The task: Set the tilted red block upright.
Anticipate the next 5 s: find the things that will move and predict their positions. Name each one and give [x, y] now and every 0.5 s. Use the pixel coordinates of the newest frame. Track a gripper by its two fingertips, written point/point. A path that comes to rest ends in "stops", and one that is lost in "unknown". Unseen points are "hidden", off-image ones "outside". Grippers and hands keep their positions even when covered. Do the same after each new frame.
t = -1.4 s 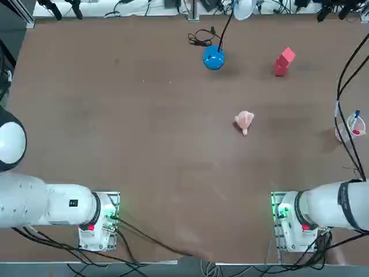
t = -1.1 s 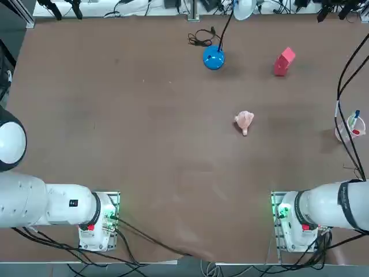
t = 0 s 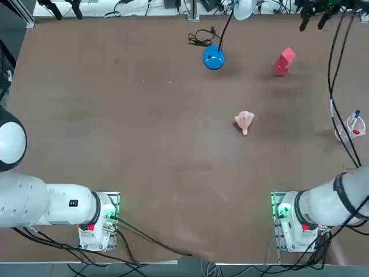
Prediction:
right gripper: [302, 31]/[320, 29] [297, 37]/[312, 32] [292, 43]/[304, 35] [287, 48]/[297, 38] [284, 51]/[293, 42] [283, 54]/[292, 45] [282, 56]/[291, 47] [282, 58]/[291, 49] [281, 60]/[291, 51] stops

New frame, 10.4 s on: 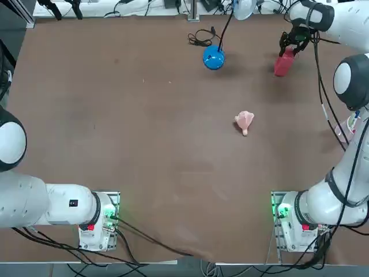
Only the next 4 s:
right gripper: [280, 57]/[294, 55] [280, 56]/[294, 55] [279, 56]/[294, 55] [279, 51]/[294, 53] [285, 36]/[301, 38] [288, 29]/[304, 31] outside outside [313, 9]/[334, 7]

